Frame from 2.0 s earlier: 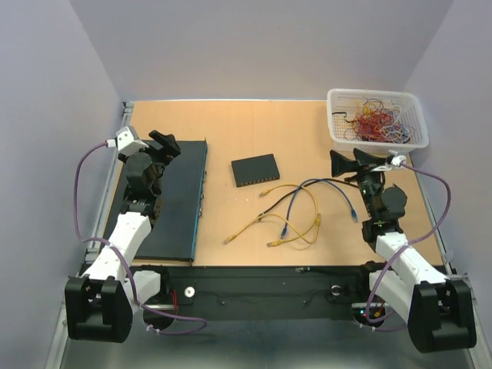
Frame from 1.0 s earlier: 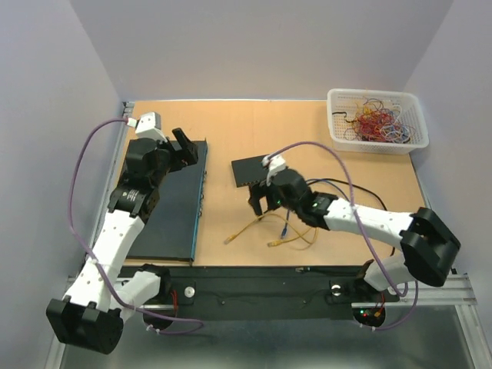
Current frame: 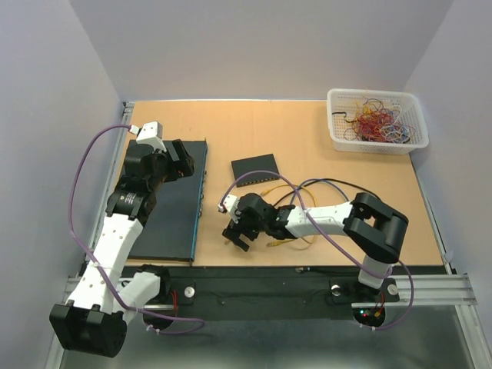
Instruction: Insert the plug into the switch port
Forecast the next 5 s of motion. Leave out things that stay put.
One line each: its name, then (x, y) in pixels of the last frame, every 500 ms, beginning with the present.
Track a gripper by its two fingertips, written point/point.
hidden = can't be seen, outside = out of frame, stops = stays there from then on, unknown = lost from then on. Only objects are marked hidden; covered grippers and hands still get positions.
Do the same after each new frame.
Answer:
yellow ethernet cable: (277, 227) (275, 227) (270, 262) (254, 239) (252, 237) (250, 235) (249, 238) (248, 241) (249, 236) (243, 236) (240, 236)
robot's left gripper: (167, 163)/(192, 159) (167, 163)/(192, 159) (171, 163)/(194, 159) (216, 171)/(230, 176) (220, 174)/(233, 178) (221, 174)/(233, 179) (222, 171)/(233, 176) (225, 174)/(236, 180) (220, 169)/(232, 176) (217, 173)/(226, 174) (218, 174)/(226, 175)
robot's right gripper: (233, 244)/(243, 222) (232, 236)/(234, 231) (234, 221)/(234, 221) (239, 195)/(239, 195) (241, 187)/(241, 187) (236, 188)/(236, 188) (233, 191)/(233, 191) (229, 200)/(229, 200) (237, 191)/(237, 191) (225, 190)/(225, 190) (227, 189)/(227, 189)

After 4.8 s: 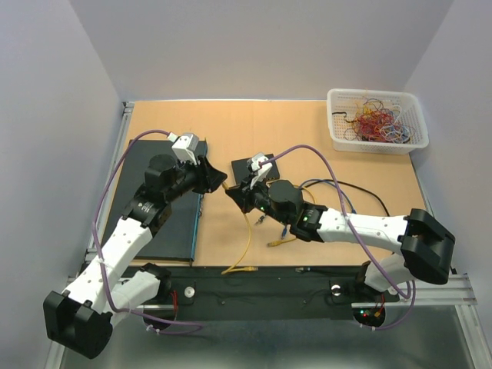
yellow ethernet cable: (241, 236) (240, 236) (240, 235) (240, 232) (238, 233) (240, 230) (240, 229) (241, 231) (257, 213) (267, 192) (258, 202)
robot's left gripper: (218, 173)/(226, 175) (222, 176)/(227, 177) (227, 178)/(228, 179) (230, 178)/(231, 180) (231, 182)/(232, 184) (231, 179)/(232, 181) (232, 177)/(233, 178) (232, 176)/(233, 177) (221, 170)/(234, 180) (205, 165)/(224, 170) (156, 159)/(178, 152)
robot's right gripper: (227, 189)/(227, 189) (228, 189)/(228, 189) (222, 193)/(234, 182) (249, 190)/(248, 184) (242, 197)/(240, 196) (241, 190)/(237, 187) (236, 192)/(232, 189) (232, 190)/(231, 190) (246, 190)/(246, 190) (274, 140)/(274, 140) (232, 215)/(233, 214)

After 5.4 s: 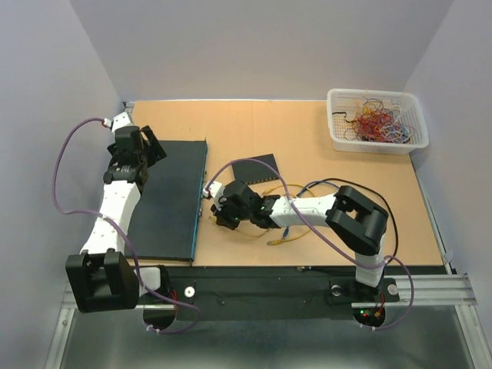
yellow ethernet cable: (248, 219) (243, 219) (241, 218) (241, 217) stops
robot's left gripper: (136, 160)/(157, 149) (117, 174)/(136, 161) (116, 186)/(134, 172) (116, 188)/(133, 174) (104, 191)/(121, 176) (106, 194)/(123, 178) stops
robot's right gripper: (217, 224)/(218, 223) (206, 233)/(207, 232) (207, 227)/(207, 226) (208, 224)/(208, 224) (208, 224)/(208, 223) (209, 221)/(210, 220) (209, 220)/(210, 219) (206, 223)/(206, 222) (206, 225)/(206, 225) stops

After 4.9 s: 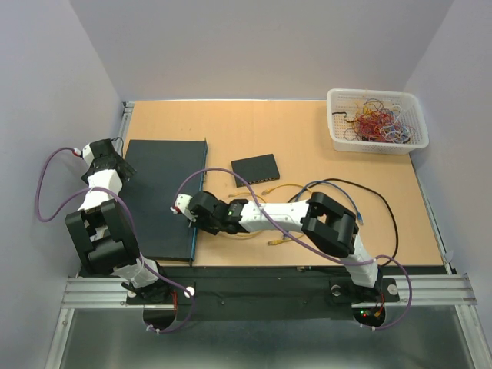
robot's left gripper: (108, 193)/(125, 178) (109, 193)/(126, 177) (110, 193)/(127, 177) (111, 192)/(128, 177) (112, 192)/(129, 177) (112, 192)/(129, 177) (112, 192)/(129, 177) (114, 192)/(130, 178) (116, 193)/(133, 179) (117, 192)/(134, 178) (123, 181)/(139, 167)
robot's right gripper: (204, 227)/(204, 226) (203, 227)/(203, 226) (206, 229)/(206, 228) (206, 230)/(206, 229) (209, 221)/(209, 220) (206, 226)/(206, 225) (204, 225)/(204, 225) (204, 224)/(204, 223) (195, 224)/(195, 223) (189, 224)/(194, 211) (205, 213)/(215, 195)

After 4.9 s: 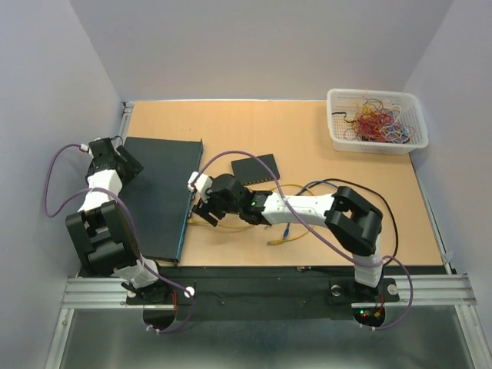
robot's left gripper: (122, 185)/(138, 170) (134, 163)/(150, 150) (184, 157)/(202, 151) (227, 175)/(243, 171) (233, 170)/(249, 165) (236, 170)/(251, 164) (226, 163)/(242, 159) (246, 171)/(256, 172) (259, 189)/(267, 192) (260, 190)/(269, 193) (266, 191)/(267, 191)
robot's right gripper: (200, 216)/(208, 199) (254, 176)/(273, 168) (277, 165)/(297, 166) (270, 165)/(289, 167) (255, 157)/(270, 158) (255, 152)/(270, 153) (272, 143)/(294, 141) (297, 164)/(321, 164) (302, 165)/(327, 165) stops

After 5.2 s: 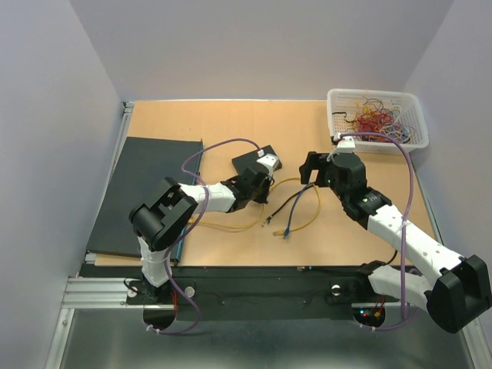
yellow ethernet cable: (297, 204) (303, 216) (310, 228) (309, 238) (295, 253) (296, 256) (300, 262) (301, 261) (298, 259) (295, 257) (294, 256)
blue ethernet cable: (321, 202) (323, 221) (326, 240) (334, 260) (319, 264) stops
robot's left gripper: (267, 193)/(268, 193) (277, 183)/(278, 184) (265, 200)/(266, 200) (264, 202)/(265, 202) (262, 199)/(263, 200) (247, 184)/(255, 190) (240, 197)/(244, 207) (236, 201)/(239, 214) (243, 203)/(250, 214) (240, 202)/(248, 211) (248, 203)/(253, 209)
robot's right gripper: (301, 167)/(325, 167) (285, 186)/(301, 173) (265, 214)/(272, 192) (259, 211)/(261, 203) (259, 208)/(260, 204) (262, 216)/(264, 213) (255, 235)/(254, 231) (248, 238)/(247, 234) (246, 230)/(245, 226) (244, 229)/(242, 226) (238, 217)/(238, 214)

